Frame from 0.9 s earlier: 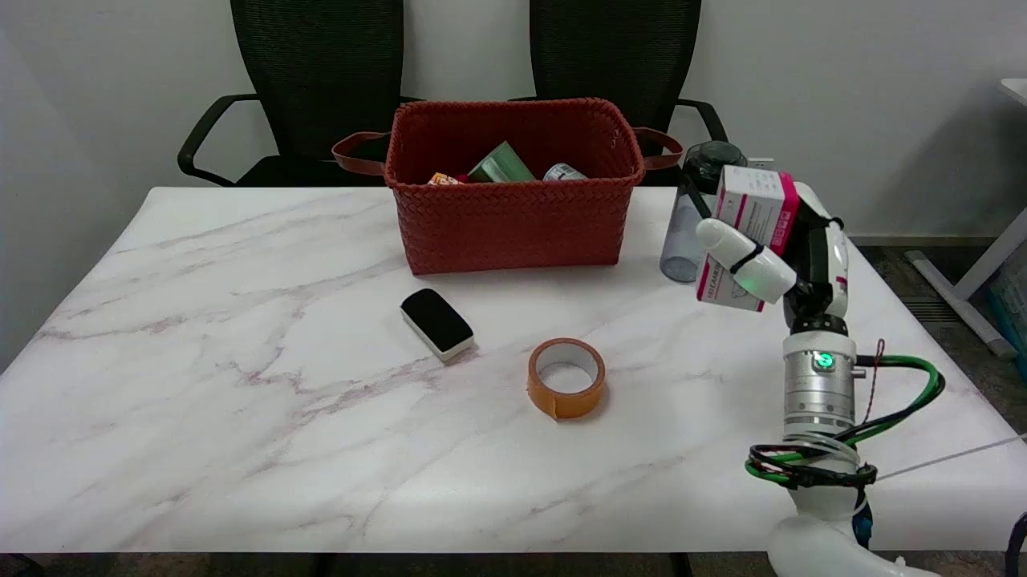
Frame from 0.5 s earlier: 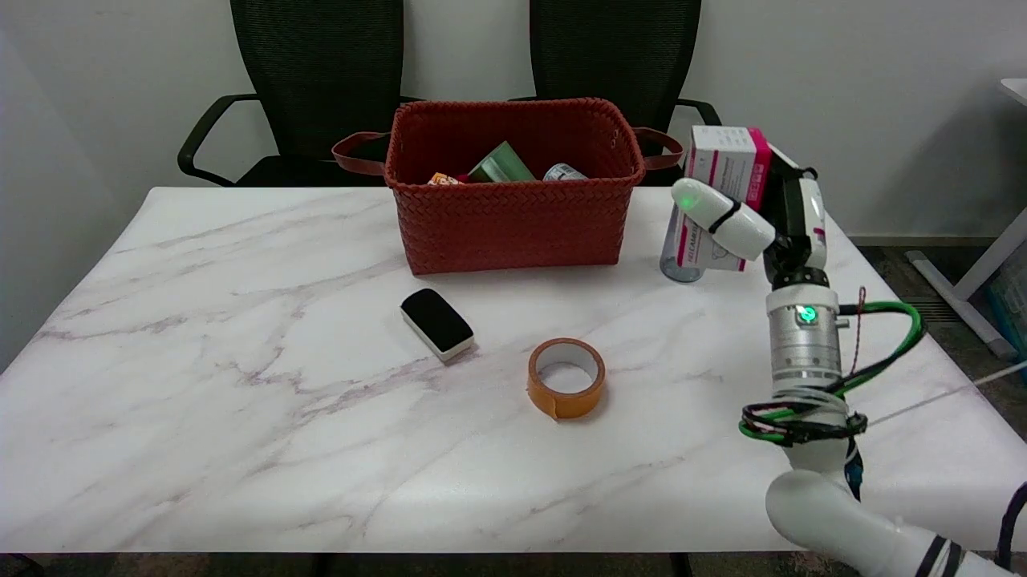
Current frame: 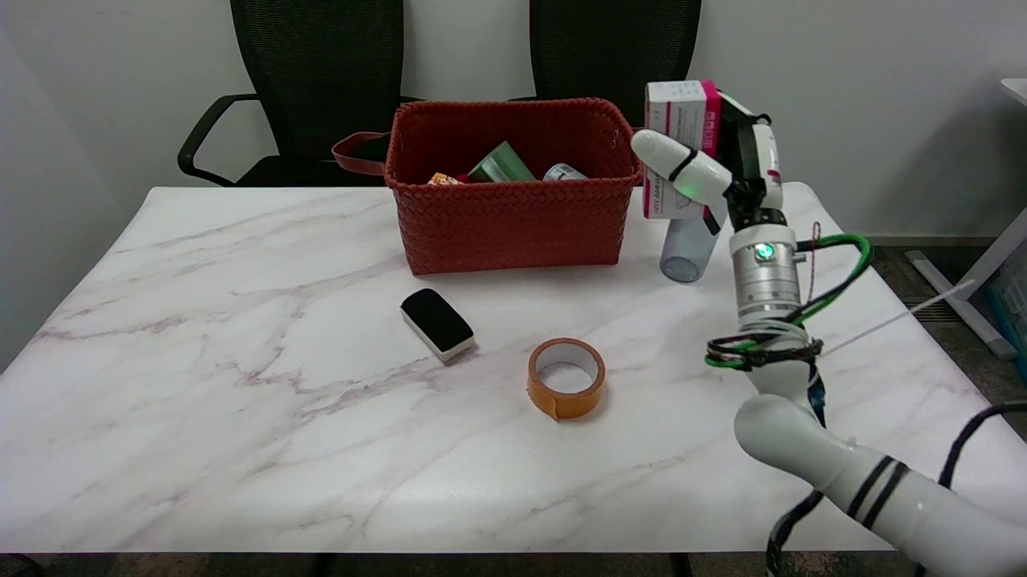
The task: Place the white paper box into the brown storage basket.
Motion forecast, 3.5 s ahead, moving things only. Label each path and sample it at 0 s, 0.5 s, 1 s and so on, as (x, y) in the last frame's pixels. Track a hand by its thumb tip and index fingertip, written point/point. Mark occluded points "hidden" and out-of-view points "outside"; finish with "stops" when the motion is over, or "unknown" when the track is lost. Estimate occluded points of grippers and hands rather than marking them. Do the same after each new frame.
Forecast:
white and pink paper box: (680, 149) (630, 126) (580, 102) (536, 93) (517, 116) (522, 175) (523, 199) (523, 199)
white five-fingered robot hand: (636, 139)/(696, 91) (584, 121)/(642, 68) (532, 102)/(587, 45) (486, 100)/(534, 38) (467, 120)/(510, 51) (466, 134)/(520, 35) (467, 121)/(532, 15) (511, 86)/(602, 3)

